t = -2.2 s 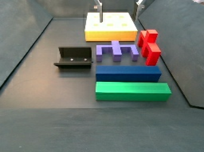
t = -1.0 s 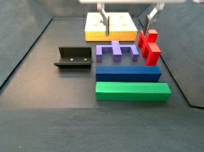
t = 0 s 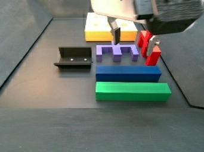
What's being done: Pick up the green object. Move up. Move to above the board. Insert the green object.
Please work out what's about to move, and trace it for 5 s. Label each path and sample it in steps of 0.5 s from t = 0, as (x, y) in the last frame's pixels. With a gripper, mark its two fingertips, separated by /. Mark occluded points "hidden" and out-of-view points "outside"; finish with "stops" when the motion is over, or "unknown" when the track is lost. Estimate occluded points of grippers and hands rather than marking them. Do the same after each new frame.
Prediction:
gripper: (117, 42)/(147, 52) (123, 47)/(147, 62) (127, 58)/(145, 77) (122, 72)/(132, 94) (122, 73)/(129, 96) (122, 71)/(128, 93) (127, 74)/(133, 96) (130, 77)/(137, 99) (130, 79)/(137, 102) (131, 84)/(135, 94) (133, 84)/(137, 94)

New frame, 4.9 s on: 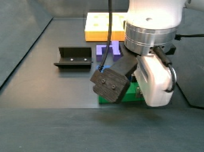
green rectangular bar: (135, 92) (136, 89) (136, 86) (140, 76) (147, 32) (145, 1) hidden hidden hidden hidden hidden
gripper: (134, 85)/(137, 94) (132, 84)/(135, 94) (133, 84)/(137, 94) (137, 68)/(142, 78) (159, 2)/(170, 8) outside outside outside outside outside outside

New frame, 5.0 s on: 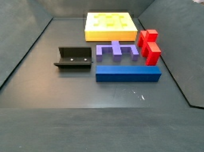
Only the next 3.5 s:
green rectangular bar: hidden hidden (114, 3) (115, 9) (117, 15) (118, 17) stops
gripper: outside outside outside (109, 6)/(117, 6) (111, 11)/(119, 11) (113, 14)/(120, 13) stops

